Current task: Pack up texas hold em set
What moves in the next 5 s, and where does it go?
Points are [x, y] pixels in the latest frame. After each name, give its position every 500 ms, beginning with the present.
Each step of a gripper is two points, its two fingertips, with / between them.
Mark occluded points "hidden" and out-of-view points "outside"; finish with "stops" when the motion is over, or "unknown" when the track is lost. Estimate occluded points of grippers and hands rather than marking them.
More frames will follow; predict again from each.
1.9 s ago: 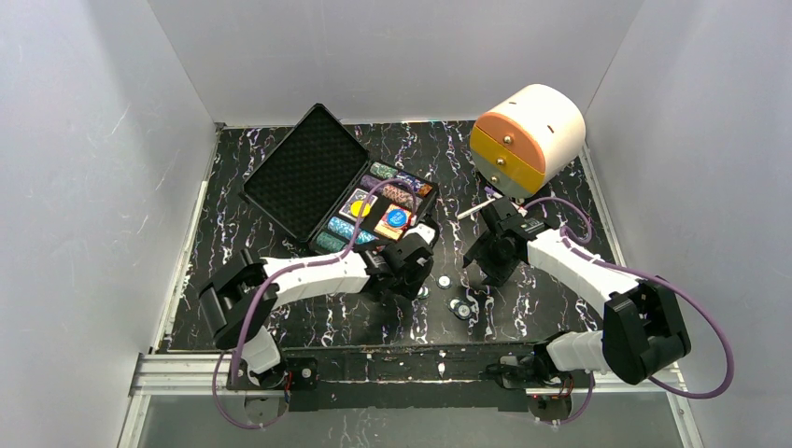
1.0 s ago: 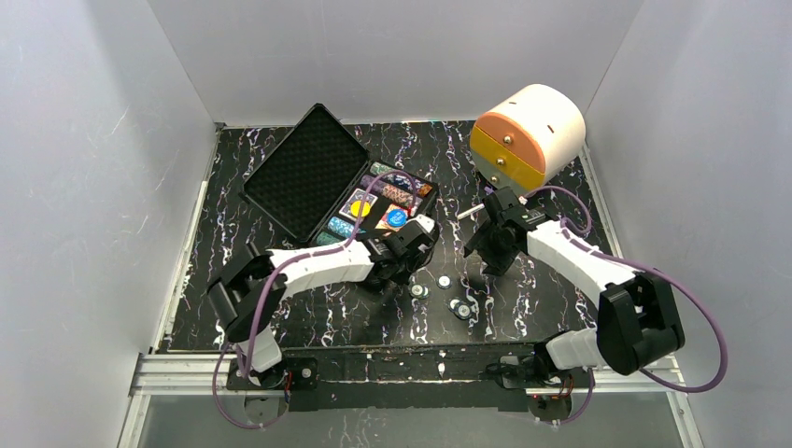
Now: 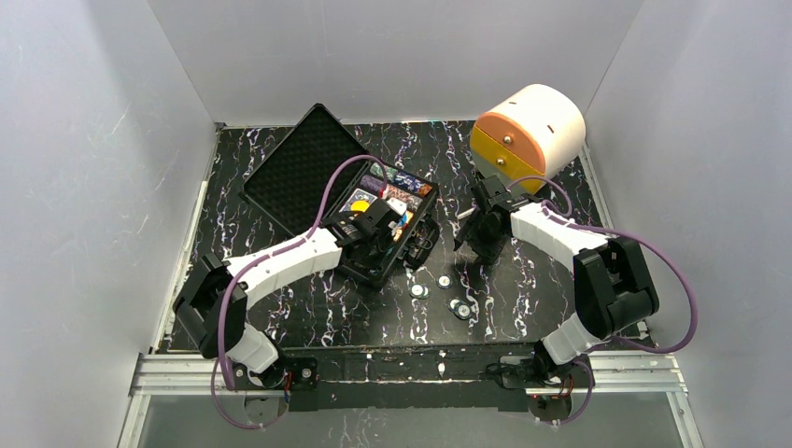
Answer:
robot's left gripper: [371, 260]/[375, 261] [367, 260]/[372, 262] [360, 257]/[373, 265] [354, 246]/[383, 264] [353, 247]/[384, 268] [351, 249]/[380, 270] [354, 248]/[373, 261] [351, 251]/[372, 267] [349, 248]/[374, 266] [350, 246]/[377, 265] [355, 234]/[385, 252]
robot's right gripper: [457, 249]/[475, 262] [457, 247]/[474, 260] [456, 247]/[474, 260] [455, 248]/[473, 260] [455, 248]/[473, 260] [455, 247]/[473, 259] [456, 246]/[473, 258] [442, 245]/[461, 255] [442, 268]/[470, 273] [447, 286]/[476, 290] [448, 307]/[475, 307]

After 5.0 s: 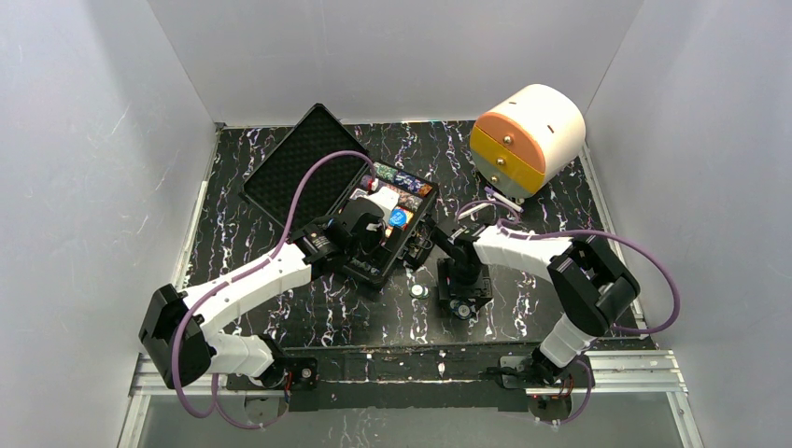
blue and white poker chip: [463, 311] [462, 313] [457, 306] [446, 287] [435, 264] [420, 252] [413, 255] hidden hidden hidden hidden
robot's left gripper: [355, 234]/[385, 252] [356, 234]/[386, 251] [360, 233]/[390, 249] [373, 245]/[403, 258] [395, 261]/[421, 274] [412, 256]/[432, 258] [418, 240]/[430, 237] [422, 239]/[430, 237] [420, 241]/[422, 240] [398, 261]/[400, 262] [384, 266]/[386, 267]
robot's right gripper: [449, 308]/[475, 308] [454, 310]/[470, 309] [453, 303]/[468, 302] [437, 282]/[452, 283] [429, 259]/[441, 267] [419, 241]/[429, 252] [420, 239]/[429, 251] [421, 235]/[430, 248] [421, 228]/[439, 249] [446, 248]/[466, 264] [453, 248]/[470, 263]

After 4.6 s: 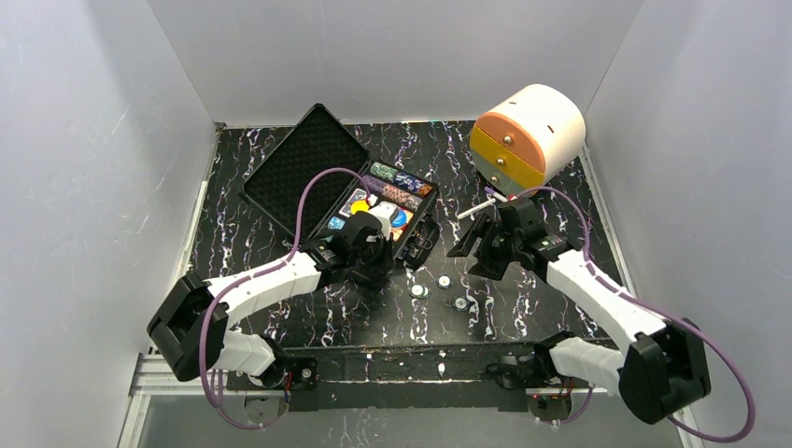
blue and white poker chip: [460, 303] [460, 303] [460, 303] [460, 303] [460, 303] [460, 303] [460, 303] [460, 304] [453, 297] [448, 284] [454, 279]
robot's left gripper: [391, 264]/[393, 265] [383, 266]/[385, 267] [370, 263]/[373, 264] [368, 257]/[376, 260] [364, 250]/[377, 255] [355, 234]/[385, 245] stops
robot's right gripper: [450, 254]/[469, 269] [453, 249]/[470, 263] [451, 264]/[469, 278] [447, 268]/[463, 280] [456, 268]/[478, 277] [457, 301]/[485, 301] [449, 298]/[476, 296] [453, 302]/[468, 301] [453, 297]/[467, 297] [437, 280]/[451, 279] [435, 276]/[451, 274]

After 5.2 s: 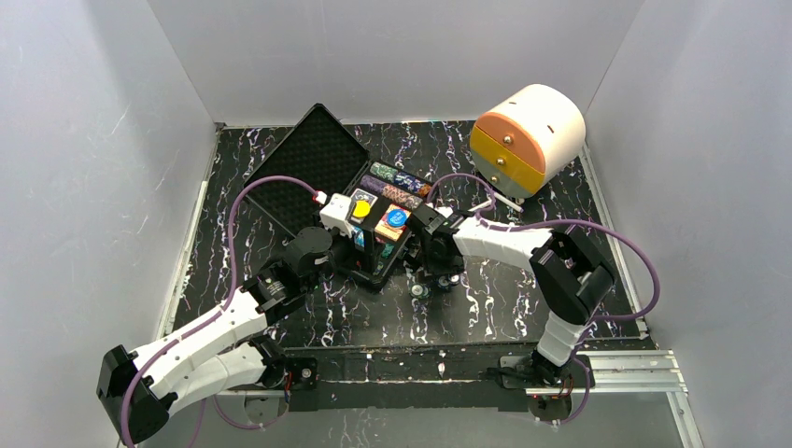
robot's right gripper: [434, 275]/[450, 274] [436, 266]/[468, 266] [433, 276]/[464, 272] [433, 280]/[462, 274] [442, 279]/[461, 275] [435, 278]/[463, 270] stops

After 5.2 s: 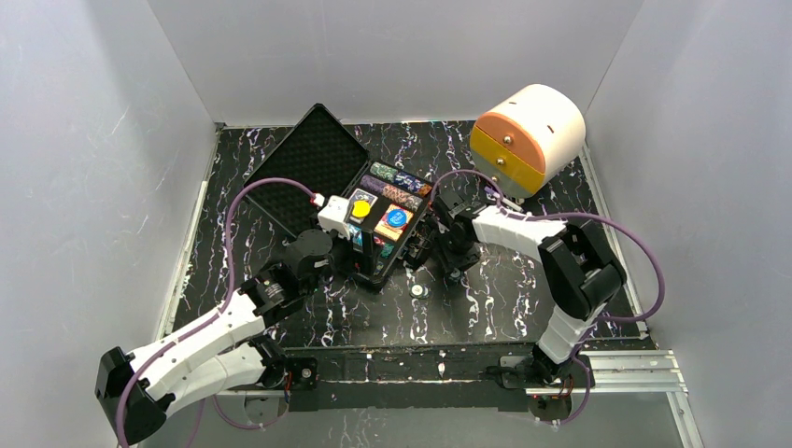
robot's left gripper: [349, 235]/[382, 245] [382, 267]/[411, 276] [411, 280]/[434, 282] [431, 277]/[449, 275] [439, 272]/[443, 272] [429, 273]/[432, 273] [394, 273]/[397, 274] [380, 278]/[382, 279] [372, 266]/[375, 267] [377, 265]/[380, 266] [381, 271]/[383, 273]
robot's right gripper: [449, 274]/[461, 270] [446, 268]/[460, 267] [442, 268]/[455, 273] [435, 271]/[447, 277] [433, 268]/[445, 274] [431, 258]/[452, 269] [444, 254]/[466, 265] [448, 259]/[470, 269] stops

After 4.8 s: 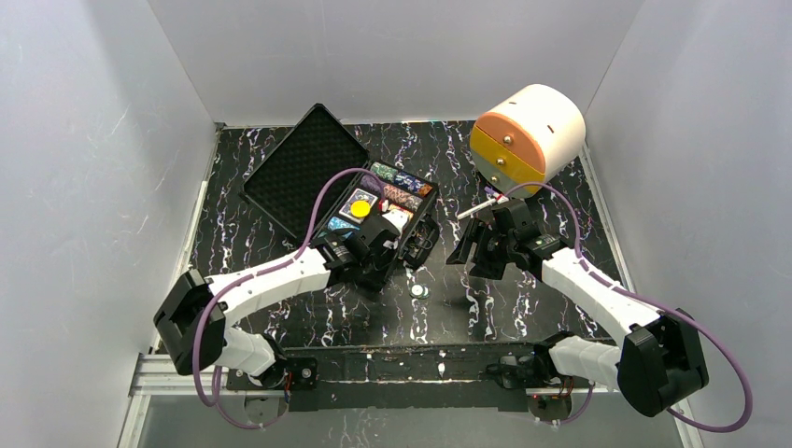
green and white poker chip: [417, 291] [417, 291] [417, 291] [417, 291] [417, 291] [417, 291] [426, 292] [431, 287] [435, 281] [429, 278] hidden
robot's left gripper: [382, 271]/[385, 273] [373, 267]/[376, 268] [369, 265]/[377, 268] [360, 251]/[376, 257] [337, 235]/[365, 240] [329, 235]/[359, 239] [328, 235]/[357, 239] [332, 241]/[362, 245] [375, 274]/[403, 276] [405, 282]/[424, 282] [415, 278]/[418, 277]
robot's right gripper: [448, 261]/[470, 271] [449, 261]/[471, 271] [448, 262]/[470, 272] [440, 275]/[462, 279] [402, 286]/[432, 278] [409, 287]/[433, 284] [420, 287]/[438, 286] [426, 289]/[440, 288] [437, 270]/[450, 274] [418, 275]/[430, 280] [411, 273]/[423, 278]

